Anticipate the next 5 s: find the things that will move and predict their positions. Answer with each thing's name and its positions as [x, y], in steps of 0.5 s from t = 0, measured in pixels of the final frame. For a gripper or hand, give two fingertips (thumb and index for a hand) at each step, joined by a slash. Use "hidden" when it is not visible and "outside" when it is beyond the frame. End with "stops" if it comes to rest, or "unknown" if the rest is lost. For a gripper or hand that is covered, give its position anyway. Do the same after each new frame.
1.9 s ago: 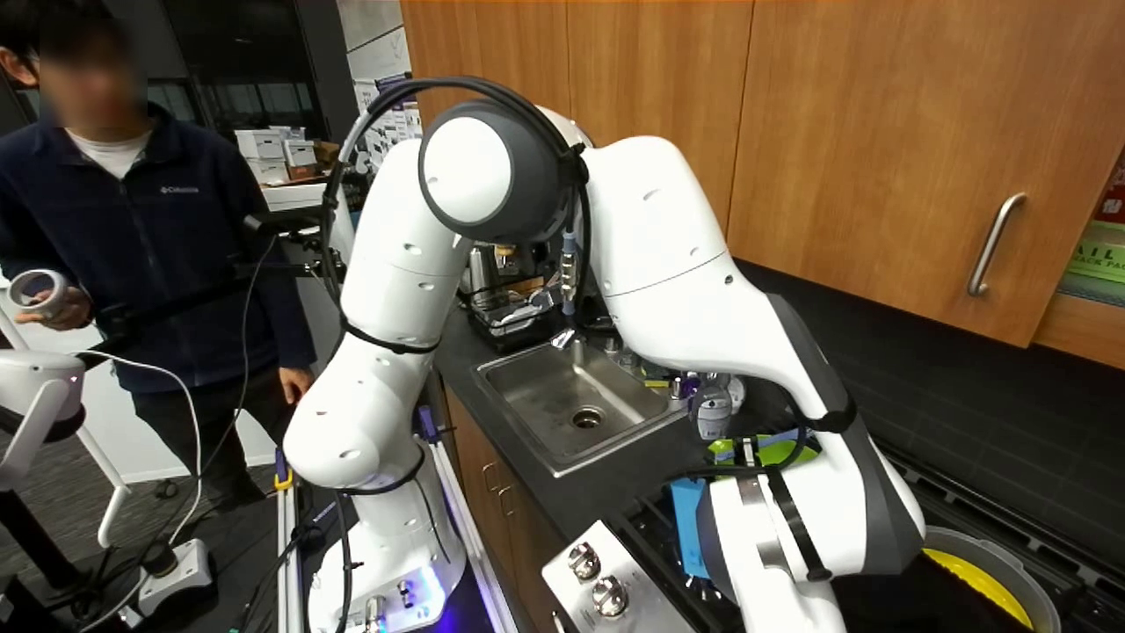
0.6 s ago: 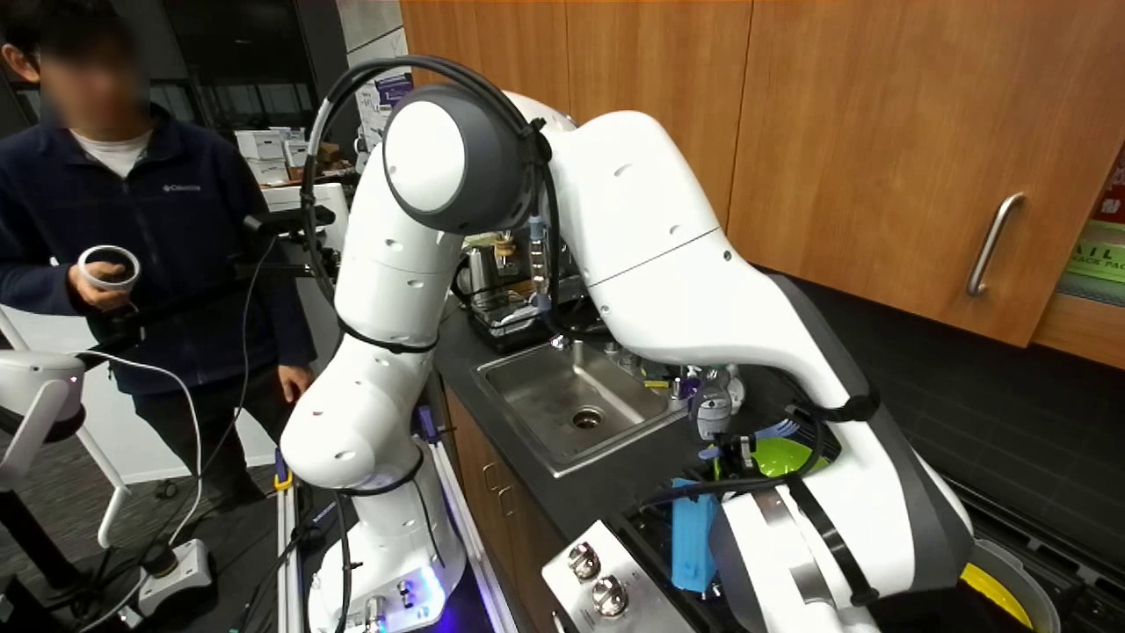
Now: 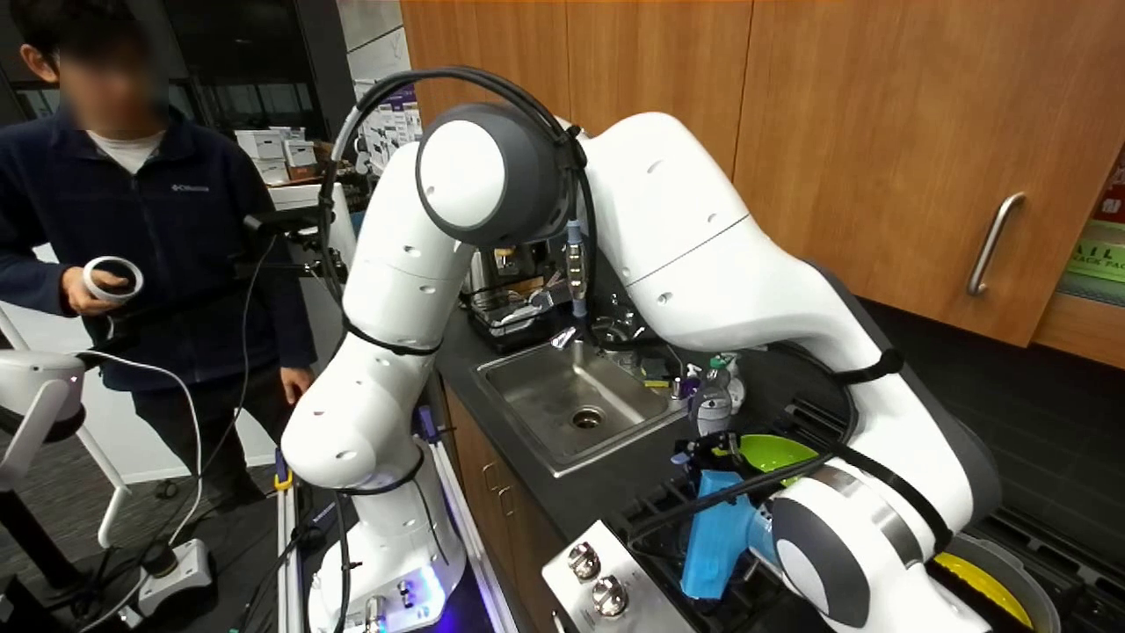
blue plastic fork: [717, 447] [732, 448] hidden hidden hidden hidden hidden hidden [763, 492] [763, 489] hidden
hand on the left: [116, 278]/[121, 304] [128, 275]/[123, 303] [141, 273]/[135, 300] [153, 272]/[148, 298] [160, 287]/[149, 308] [145, 291]/[133, 314] [130, 296]/[117, 320] [117, 300]/[103, 325] [125, 296]/[111, 323] [130, 291]/[112, 316] [153, 282]/[138, 306]
gripper: [678, 448]/[679, 445] [697, 454]/[698, 451] [728, 445]/[729, 442] [729, 434]/[731, 431] [727, 432]/[729, 429] [725, 435]/[727, 433] [721, 452]/[723, 449] [721, 466]/[723, 463] [721, 480]/[724, 478] stops

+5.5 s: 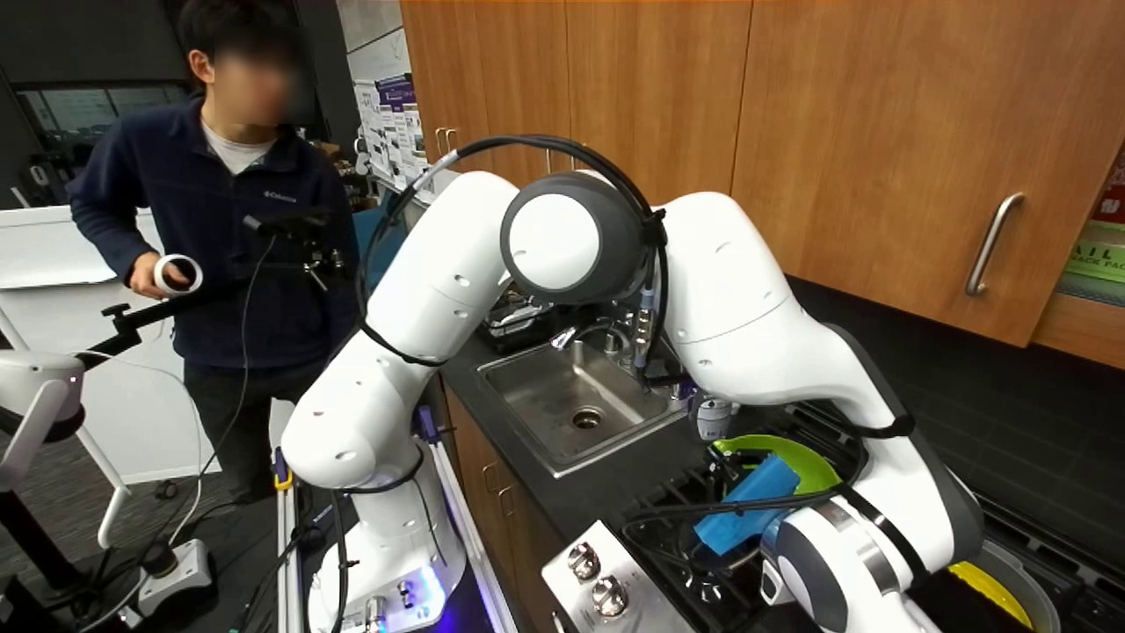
hand on the left: [178, 273]/[165, 295] [182, 274]/[169, 295] [181, 275]/[165, 295] [183, 277]/[167, 297] [181, 281]/[166, 302] [175, 288]/[158, 309] [170, 295]/[150, 316] [156, 295]/[138, 316] [146, 295]/[125, 315] [137, 294]/[113, 313] [137, 304]/[112, 325]
gripper: [709, 453]/[711, 451] [713, 417]/[715, 414] [727, 426]/[730, 424] [733, 444]/[736, 442] [728, 438]/[730, 436] [722, 435]/[724, 434] [720, 445]/[722, 443] [720, 452]/[723, 450] [723, 455]/[726, 454] [728, 464]/[731, 463] [731, 466]/[734, 465]

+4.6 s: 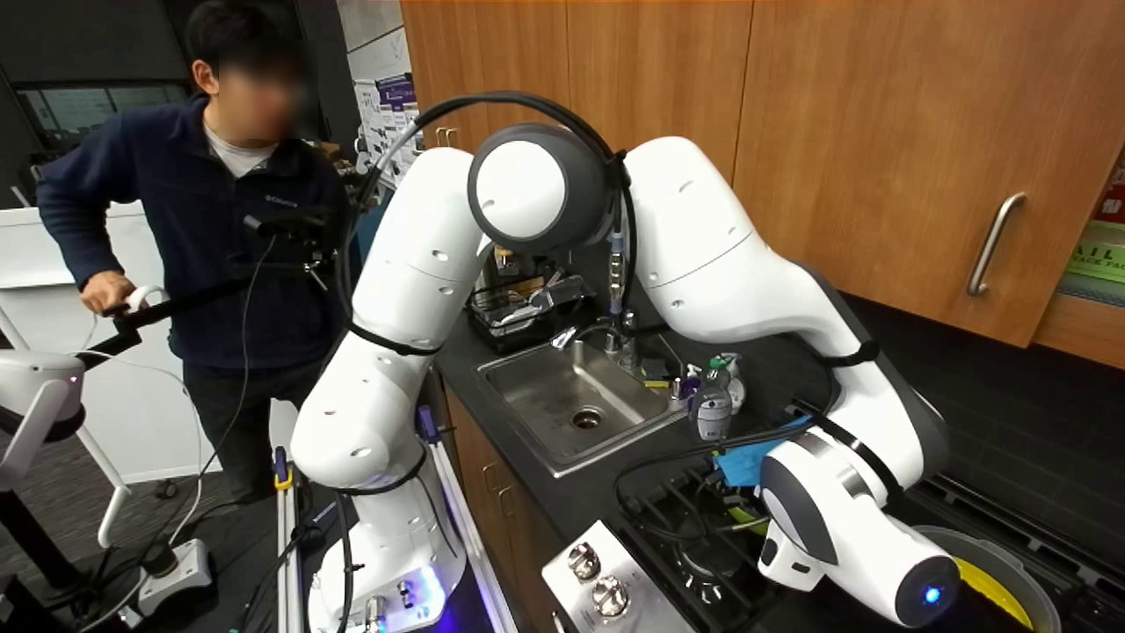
hand on the left: [135, 294]/[111, 313] [138, 306]/[113, 328] [144, 311]/[121, 334] [178, 316]/[169, 337] [200, 311]/[191, 334] [185, 313]/[172, 334] [164, 310]/[150, 333] [146, 297]/[122, 319] [134, 302]/[109, 323] [141, 308]/[120, 329] [167, 305]/[151, 327]
gripper: [728, 465]/[731, 464] [733, 466]/[736, 465] [747, 469]/[750, 468] [756, 466]/[759, 464] [760, 442]/[763, 440] [752, 431]/[755, 430] [740, 446]/[742, 445] [740, 453]/[742, 451] [739, 459]/[742, 458] [749, 467]/[752, 466] [775, 473]/[778, 471]

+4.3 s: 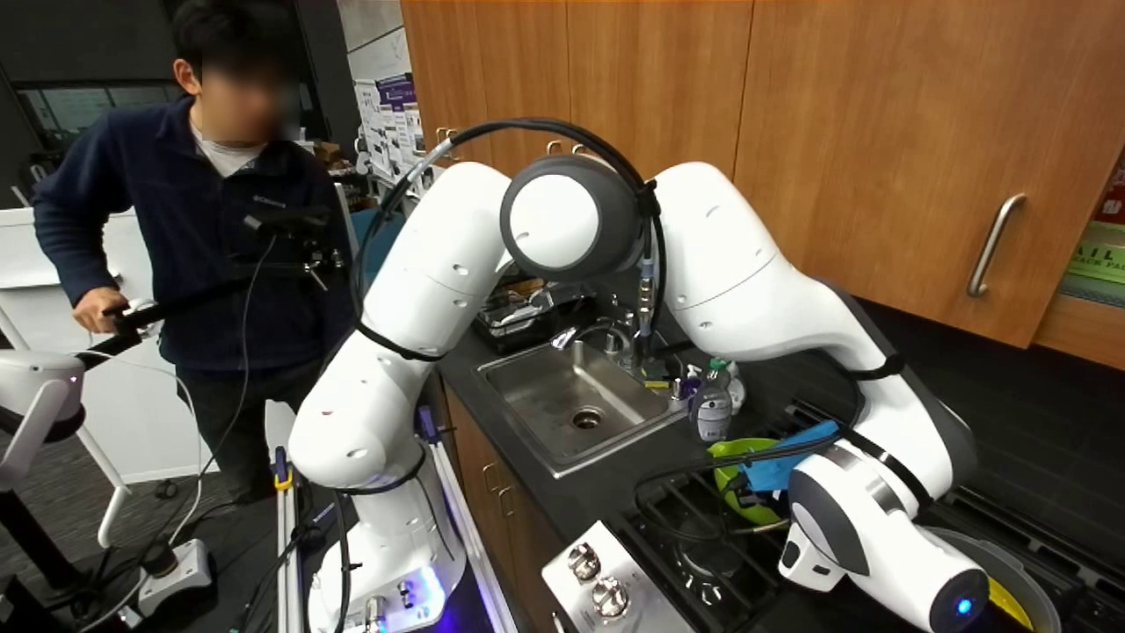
hand on the left: [128, 309]/[106, 331] [155, 306]/[136, 328] [181, 303]/[167, 325] [192, 300]/[180, 323] [172, 300]/[156, 322] [152, 299]/[132, 321] [141, 300]/[119, 322] [142, 303]/[118, 326] [137, 304]/[112, 327] [151, 305]/[131, 329] [172, 307]/[156, 331]
gripper: [740, 463]/[743, 461] [768, 474]/[772, 473] [774, 464]/[776, 462] [761, 431]/[763, 429] [747, 427]/[749, 425] [737, 438]/[739, 437] [739, 456]/[742, 455] [741, 460]/[744, 458] [744, 463]/[747, 462] [750, 472]/[753, 470] [758, 464]/[760, 462]

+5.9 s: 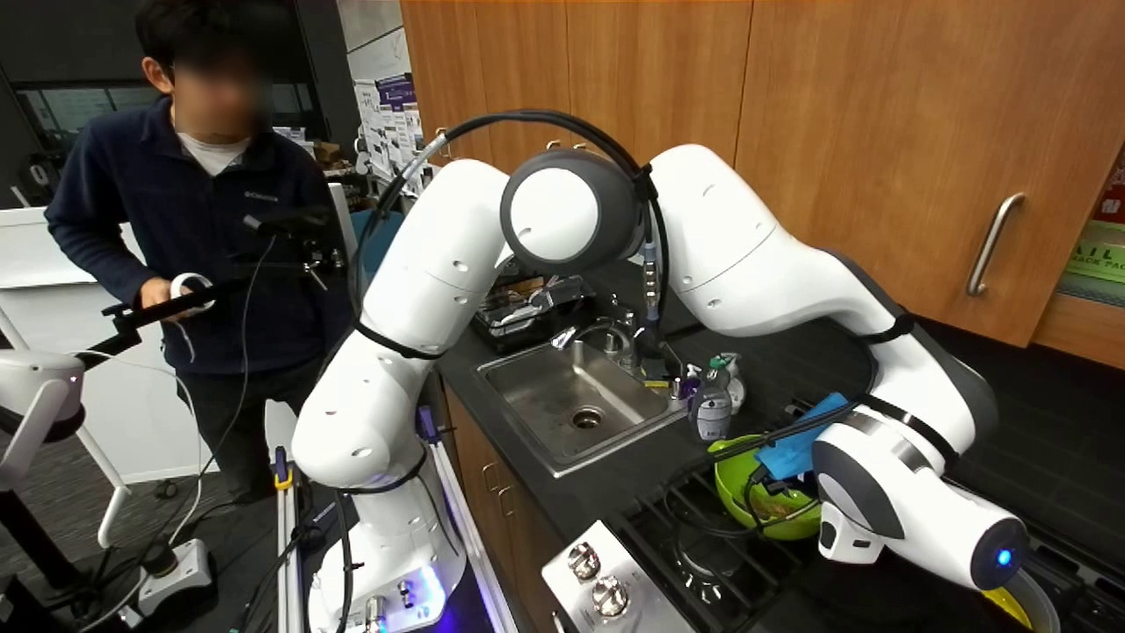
blue plastic fork: [777, 480] hidden hidden hidden hidden hidden hidden hidden [760, 444] [767, 458] [779, 482]
hand on the left: [188, 292]/[179, 316] [165, 280]/[155, 305] [153, 268]/[144, 295] [142, 256]/[136, 284] [146, 248]/[143, 276] [164, 246]/[159, 272] [183, 244]/[178, 266] [197, 247]/[193, 269] [209, 258]/[204, 278] [216, 277]/[209, 295] [221, 293]/[215, 312]
gripper: [761, 447]/[763, 445] [736, 431]/[738, 428] [728, 443]/[730, 441] [728, 454]/[730, 451] [721, 457]/[722, 454] [721, 449]/[722, 446] [736, 454]/[737, 451] [739, 441]/[739, 438] [734, 429]/[734, 425] [730, 440]/[731, 437] [751, 468]/[752, 465]

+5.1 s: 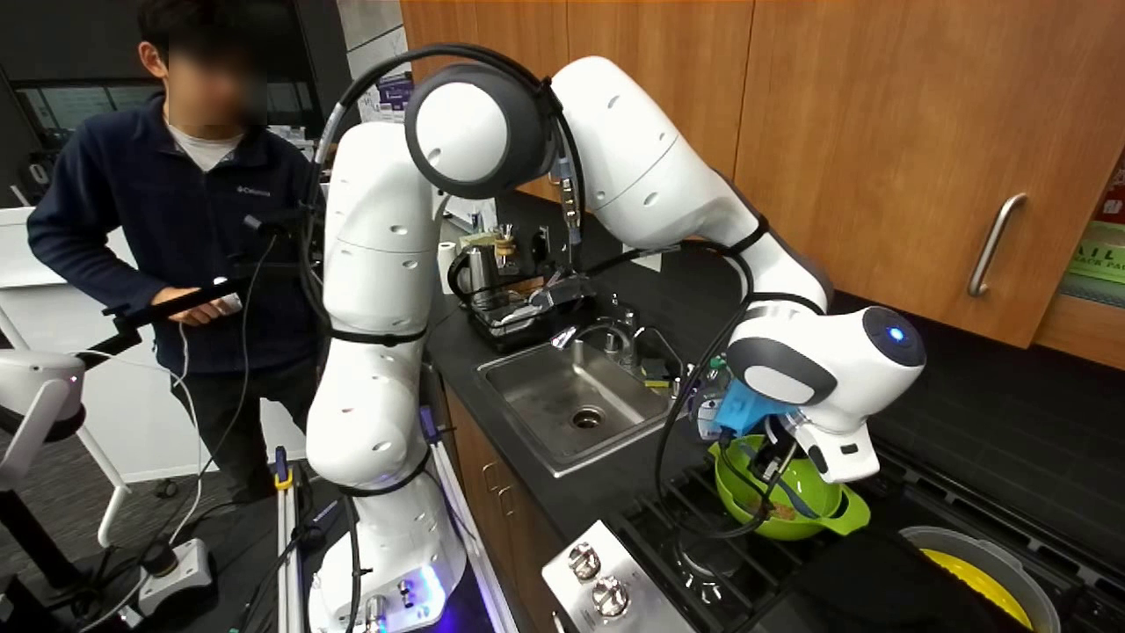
hand on the left: [222, 295]/[216, 315] [216, 289]/[213, 310] [218, 276]/[209, 295] [192, 259]/[185, 280] [167, 242]/[160, 264] [142, 226]/[136, 248] [117, 212]/[110, 233] [86, 189]/[81, 210] [86, 142]/[84, 169] [92, 133]/[97, 161] [98, 123]/[109, 153]
gripper: [752, 470]/[754, 467] [748, 475]/[754, 461] [745, 477]/[759, 441] [744, 469]/[759, 430] [740, 465]/[755, 423] [732, 462]/[744, 417] [731, 466]/[743, 421] [725, 488]/[743, 444] [742, 512]/[768, 467] [754, 512]/[782, 462] [740, 500]/[751, 445]

